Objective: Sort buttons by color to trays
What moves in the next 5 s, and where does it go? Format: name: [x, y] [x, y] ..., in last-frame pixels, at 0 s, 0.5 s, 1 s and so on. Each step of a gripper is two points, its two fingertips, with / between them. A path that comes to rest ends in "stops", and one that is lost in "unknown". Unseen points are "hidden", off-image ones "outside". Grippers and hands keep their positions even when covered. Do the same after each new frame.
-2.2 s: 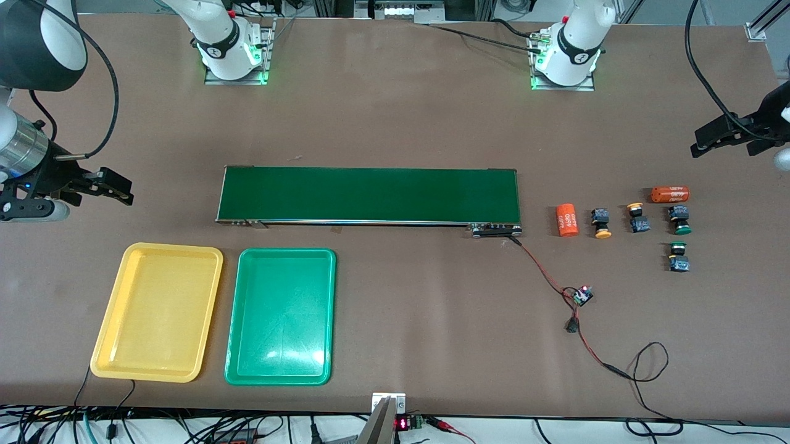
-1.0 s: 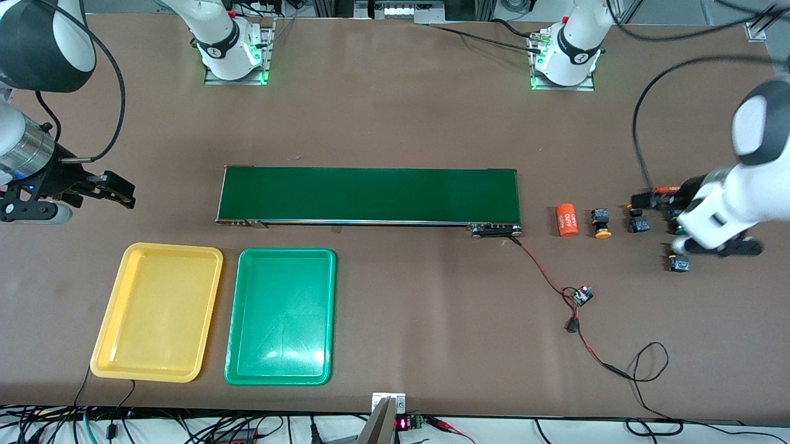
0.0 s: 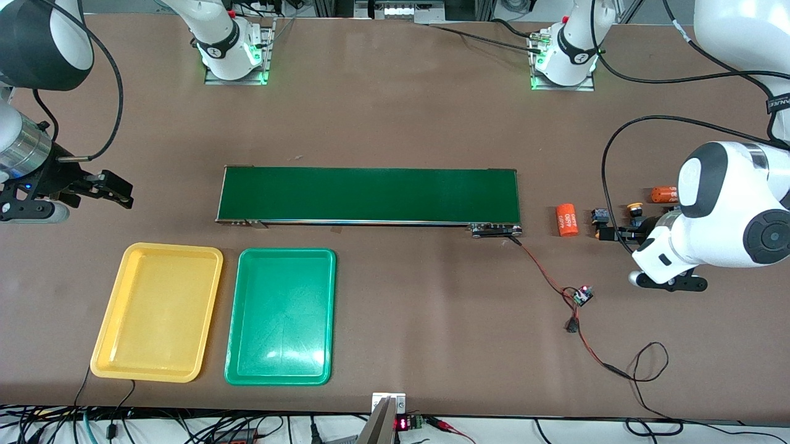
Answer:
orange cylinder: [567, 220] [567, 220] [567, 220] [567, 220] [567, 220] [566, 220] [565, 220] [575, 219] [542, 199] [518, 200] [495, 194]
robot's left gripper: [603, 235]/[643, 238] [597, 226]/[635, 229] [574, 215]/[608, 217] [556, 220]/[589, 224] [559, 221]/[590, 227] [548, 219]/[577, 224] [552, 220]/[568, 223] [566, 220]/[583, 224] [536, 190]/[551, 201] [518, 195]/[527, 212] [488, 188]/[493, 206]

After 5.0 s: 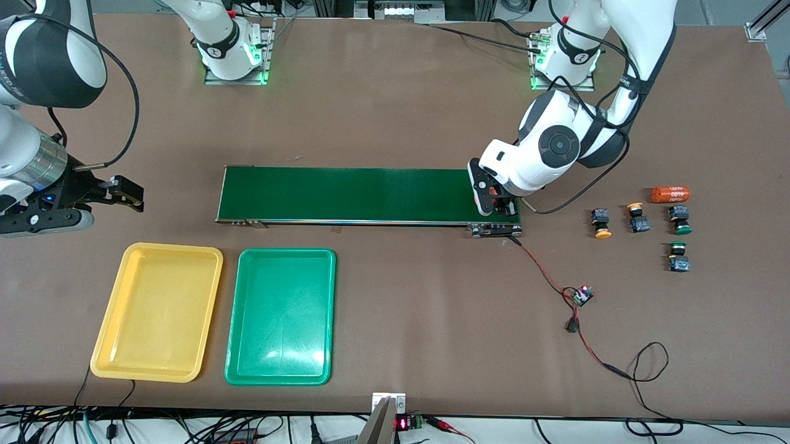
orange cylinder: [495, 194] [499, 194] [498, 195] [497, 195] [497, 196] [496, 197] [490, 197] [485, 197] [480, 197] [476, 197] [469, 197]
robot's left gripper: [488, 189]/[492, 206] [495, 187]/[498, 204] [499, 188]/[501, 205] [500, 185]/[500, 202] [499, 182]/[500, 206] [503, 176]/[505, 209] [543, 185]/[554, 220] [621, 202]/[650, 233] [619, 207]/[649, 224] [604, 213]/[633, 221] [595, 218]/[623, 222]

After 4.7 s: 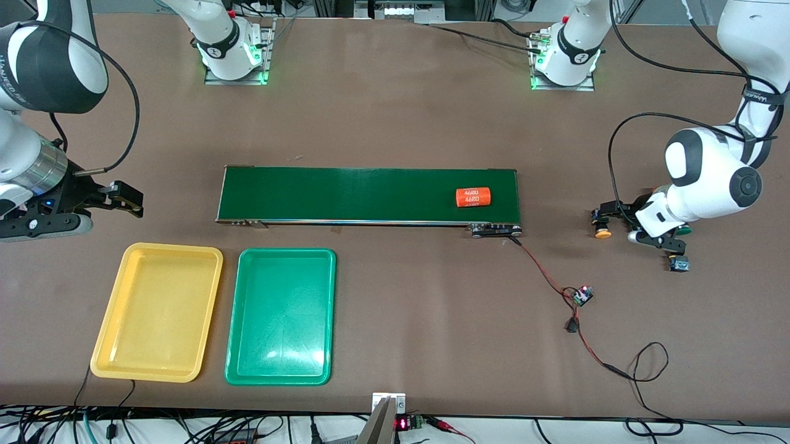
orange cylinder: [473, 197] [467, 197] [462, 196] [457, 194] [451, 194] [446, 194] [441, 194] [436, 194] [430, 194] [425, 194] [419, 194]
yellow push button: [601, 223] [601, 223] [601, 223] [601, 223] [604, 220] [557, 203] [527, 197] [506, 195] [498, 195] [493, 195] [489, 195]
robot's left gripper: [600, 215]/[629, 222] [590, 217]/[619, 222] [579, 213]/[607, 218] [590, 215]/[603, 216] [595, 211]/[609, 213] [547, 190]/[562, 192] [519, 184]/[534, 187] [498, 186]/[511, 190] [491, 186]/[505, 189] [484, 185]/[511, 192] [513, 182]/[550, 189]

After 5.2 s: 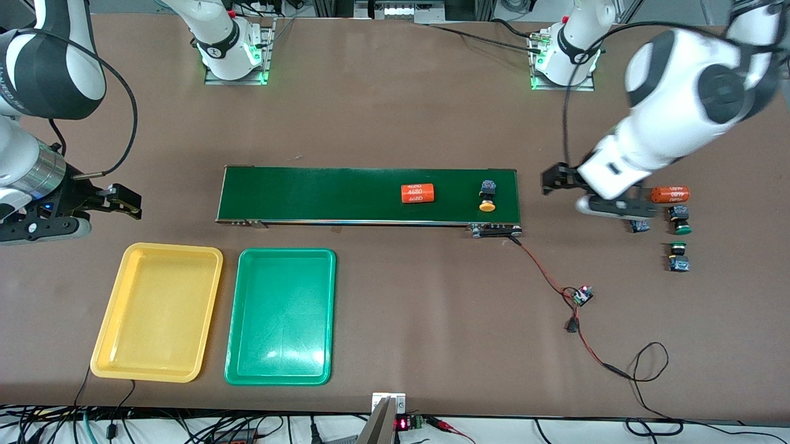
orange cylinder: [417, 194] [412, 194] [407, 194] [401, 194] [396, 192] [390, 192] [385, 192] [380, 192] [374, 192] [369, 192] [363, 192]
yellow push button: [488, 195] [483, 196] [476, 196] [471, 196] [466, 196] [460, 195] [455, 195] [449, 195] [444, 195] [439, 195] [433, 195]
robot's left gripper: [542, 191]/[582, 196] [611, 196]/[653, 195] [637, 201]/[680, 197] [661, 199]/[708, 194] [713, 210]/[756, 203] [697, 221]/[737, 215] [672, 228]/[707, 221] [650, 232]/[682, 226] [639, 234]/[669, 228] [636, 231]/[665, 227] [631, 227]/[660, 223]
robot's right gripper: [91, 220]/[138, 216] [114, 219]/[159, 215] [175, 213]/[218, 213] [178, 215]/[221, 215] [162, 201]/[205, 200] [157, 147]/[196, 144] [163, 136]/[200, 132] [209, 156]/[244, 149] [231, 164]/[264, 161] [254, 164]/[286, 164] [269, 164]/[300, 166]

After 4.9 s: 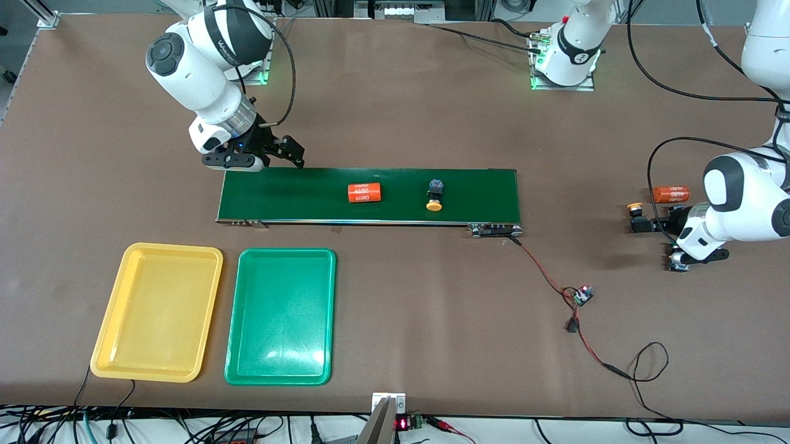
orange cylinder: [364, 192] [359, 192] [355, 192] [350, 192] [345, 192] [340, 192] [335, 192] [330, 192] [325, 192] [320, 192] [315, 192]
yellow push button: [434, 195] [430, 195] [425, 195] [420, 195] [415, 195] [411, 195] [406, 195] [401, 195] [396, 195] [391, 195] [386, 195]
yellow push button: [638, 217] [638, 217] [638, 217] [642, 215] [629, 212] [586, 206] [533, 194] [507, 196] [501, 201] stops
robot's left gripper: [634, 227]/[662, 223] [626, 227]/[654, 224] [632, 226]/[644, 224] [636, 222]/[648, 221] [633, 223]/[647, 224] [573, 213]/[587, 215] [521, 200]/[536, 204] [499, 204]/[513, 209] [494, 208]/[508, 211] [494, 209]/[508, 212] [498, 208]/[532, 213]
robot's right gripper: [269, 164]/[300, 166] [272, 163]/[303, 165] [284, 159]/[316, 160] [295, 161]/[327, 158] [292, 159]/[325, 155] [303, 163]/[337, 160] [310, 165]/[344, 162] stops

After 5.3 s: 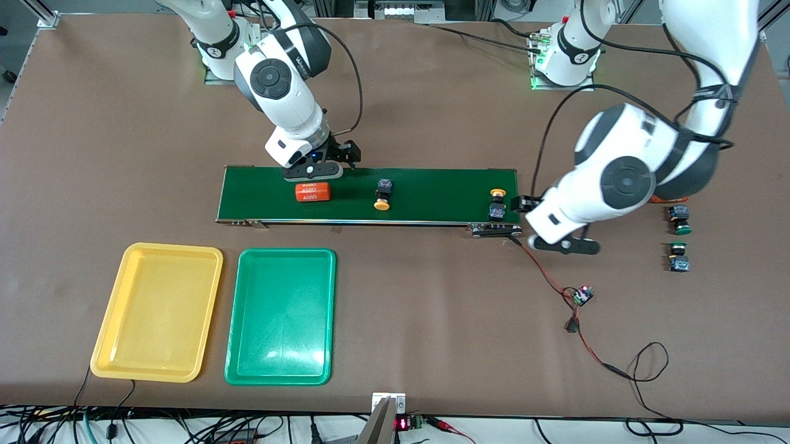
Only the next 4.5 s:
orange cylinder: [312, 192] [309, 192] [303, 192] [299, 192] [294, 192] [289, 192] [284, 191] [280, 191] [275, 191] [270, 191]
yellow push button: [383, 195] [379, 195] [374, 194] [369, 194] [365, 194] [360, 194] [354, 194] [350, 194] [345, 194] [340, 194]
yellow push button: [497, 205] [492, 205] [488, 205] [483, 205] [479, 205] [474, 205] [469, 203] [464, 203] [459, 203] [454, 203]
robot's left gripper: [518, 208]/[556, 212] [594, 234]/[632, 227] [628, 227]/[663, 216] [653, 212]/[685, 210] [633, 198]/[659, 210] [670, 188]/[687, 216] [673, 185]/[678, 216] [671, 173]/[675, 204] stops
robot's right gripper: [318, 169]/[351, 167] [323, 172]/[356, 170] [326, 171]/[359, 169] [329, 179]/[362, 179] [325, 180]/[358, 181] [325, 180]/[359, 180] [326, 179]/[359, 180] [325, 180]/[358, 181] [321, 184]/[353, 185] [322, 186]/[352, 187]

